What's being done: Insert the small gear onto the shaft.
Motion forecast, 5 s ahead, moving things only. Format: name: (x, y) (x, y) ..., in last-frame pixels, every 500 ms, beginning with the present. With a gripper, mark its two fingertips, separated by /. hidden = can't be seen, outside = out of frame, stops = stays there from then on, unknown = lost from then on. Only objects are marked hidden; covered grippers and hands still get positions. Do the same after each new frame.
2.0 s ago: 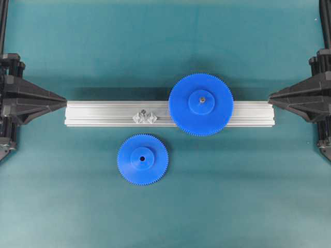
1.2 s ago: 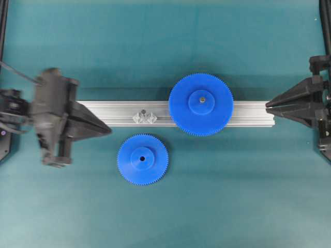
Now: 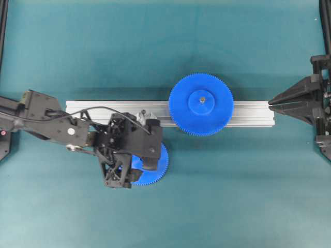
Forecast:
small blue gear: (143, 159) (143, 159) (143, 159) (143, 159) (143, 159) (143, 159) (140, 148) (139, 121) (142, 115) (144, 114) (145, 113)
robot's left gripper: (148, 144)/(145, 177) (148, 145)/(145, 178) (149, 144)/(146, 176) (148, 144)/(145, 176) (143, 147)/(141, 173) (148, 146)/(146, 172) (148, 135)/(146, 163) (146, 102)/(144, 131) (151, 100)/(149, 128) (154, 101)/(151, 128) (145, 100)/(143, 127)
robot's right gripper: (271, 111)/(271, 99) (273, 112)/(273, 100) (275, 111)/(275, 100) (276, 112)/(275, 100) (276, 112)/(275, 101) (279, 112)/(278, 101) stops

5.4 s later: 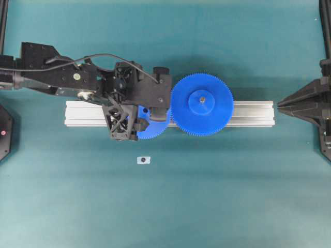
robot's left gripper: (144, 101)/(141, 128) (138, 101)/(136, 128) (138, 102)/(136, 128) (142, 104)/(139, 131) (143, 103)/(141, 130) (144, 103)/(142, 130) (147, 99)/(144, 131) (152, 93)/(150, 126) (145, 93)/(143, 126) (146, 88)/(144, 120) (145, 79)/(143, 112)

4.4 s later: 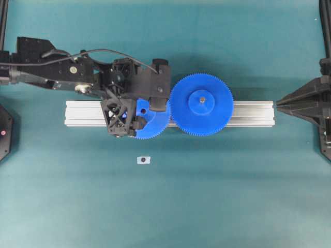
robot's left gripper: (145, 91)/(144, 123) (145, 80)/(143, 113) (145, 72)/(144, 104) (147, 78)/(145, 111) (149, 80)/(147, 113) (147, 93)/(147, 123) (146, 93)/(146, 123) (126, 77)/(127, 111) (100, 88)/(98, 124) (86, 88)/(85, 124) (80, 89)/(79, 125)

